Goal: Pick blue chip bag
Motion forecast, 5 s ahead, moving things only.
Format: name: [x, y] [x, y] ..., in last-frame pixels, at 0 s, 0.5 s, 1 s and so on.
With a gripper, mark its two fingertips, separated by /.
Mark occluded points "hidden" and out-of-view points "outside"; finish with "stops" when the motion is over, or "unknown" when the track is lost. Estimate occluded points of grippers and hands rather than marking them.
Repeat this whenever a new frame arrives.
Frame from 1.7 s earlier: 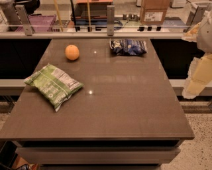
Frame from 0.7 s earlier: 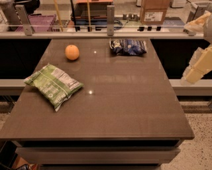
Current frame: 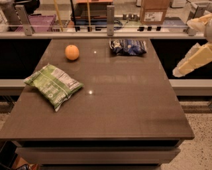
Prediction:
robot gripper: [175, 73]/[188, 23] [166, 69]/[188, 24] [158, 64]/[189, 26] [155, 61]/[189, 28] [154, 58]/[188, 31] [153, 55]/[186, 32] [150, 53]/[182, 34] [147, 53]/[177, 36] [143, 54]/[171, 38] [139, 55]/[165, 40] [136, 55]/[160, 39]

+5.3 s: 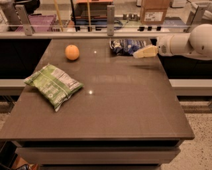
blue chip bag: [128, 47] [128, 47] [128, 47] [128, 47] [127, 47] [125, 46] [124, 44] [124, 44] [124, 44] [123, 40] [123, 36]
robot gripper: [134, 55]/[158, 39] [131, 55]/[153, 39] [128, 55]/[147, 39] [125, 55]/[143, 39] [124, 55]/[139, 41] [124, 52]/[133, 42] [125, 50]/[128, 44] [125, 49]/[128, 44] [125, 49]/[128, 44] [125, 44]/[127, 40] [125, 40]/[128, 35]

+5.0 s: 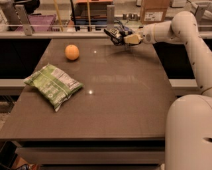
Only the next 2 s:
blue chip bag: [123, 36] [123, 31] [124, 26] [124, 22] [124, 19]
robot gripper: [125, 40]/[128, 35] [125, 35]/[128, 31] [127, 30]/[129, 26] [127, 26]/[130, 22] [127, 23]/[129, 19]

